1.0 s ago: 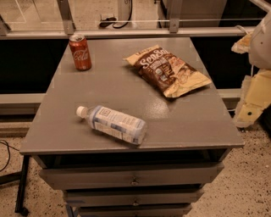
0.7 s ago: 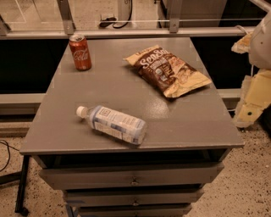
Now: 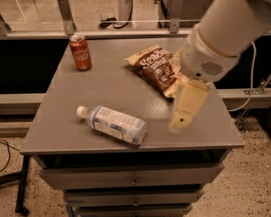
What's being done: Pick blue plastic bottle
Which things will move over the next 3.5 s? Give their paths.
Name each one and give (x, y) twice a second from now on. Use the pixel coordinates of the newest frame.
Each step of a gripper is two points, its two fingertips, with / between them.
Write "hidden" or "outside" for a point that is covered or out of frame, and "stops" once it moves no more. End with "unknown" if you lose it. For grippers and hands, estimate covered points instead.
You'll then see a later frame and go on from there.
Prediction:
blue plastic bottle: (114, 124) (114, 124) (114, 124) (114, 124) (113, 123) (112, 115) (112, 101) (113, 91)
robot gripper: (175, 130)/(171, 62) (131, 135)/(137, 71) (112, 141)/(122, 84) (105, 143)/(118, 97) (107, 139)/(117, 111) (109, 128)/(116, 106) (110, 114)/(116, 92) (111, 102)/(116, 83)

